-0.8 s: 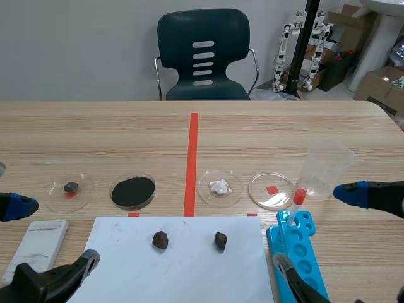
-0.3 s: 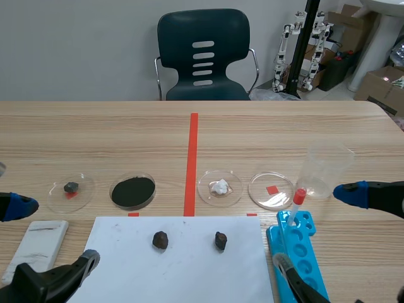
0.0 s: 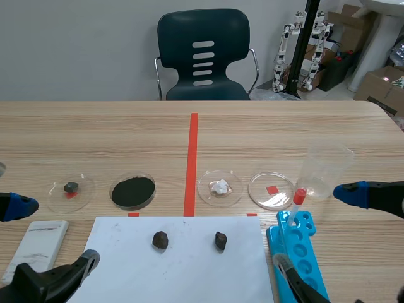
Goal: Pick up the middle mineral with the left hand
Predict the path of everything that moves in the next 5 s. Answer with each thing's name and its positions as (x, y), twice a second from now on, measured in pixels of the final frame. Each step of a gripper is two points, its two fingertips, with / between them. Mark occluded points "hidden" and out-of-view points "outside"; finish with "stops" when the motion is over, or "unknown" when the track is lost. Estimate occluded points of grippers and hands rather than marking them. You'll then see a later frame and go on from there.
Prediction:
robot's left gripper: (35, 210)/(90, 250) (35, 210)/(90, 250) (84, 206)/(136, 237) (111, 231)/(164, 239) (122, 219)/(177, 216) (129, 234)/(184, 231) (129, 240)/(183, 237) (132, 241)/(185, 237) (144, 241)/(176, 239) (150, 240)/(168, 239) (153, 240)/(165, 239)

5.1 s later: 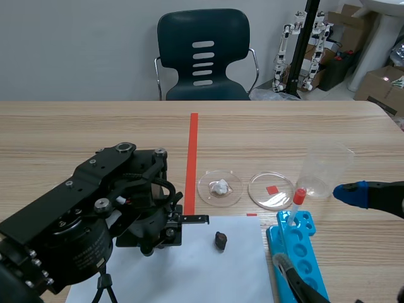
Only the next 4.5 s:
dark brown mineral rock: hidden hidden hidden (70, 207) (62, 209) (53, 212) (44, 214) stops
robot's left gripper: (153, 240)/(165, 239) (138, 210)/(149, 209) (113, 185)/(123, 187) (77, 199)/(89, 205) (36, 212)/(49, 220) stops

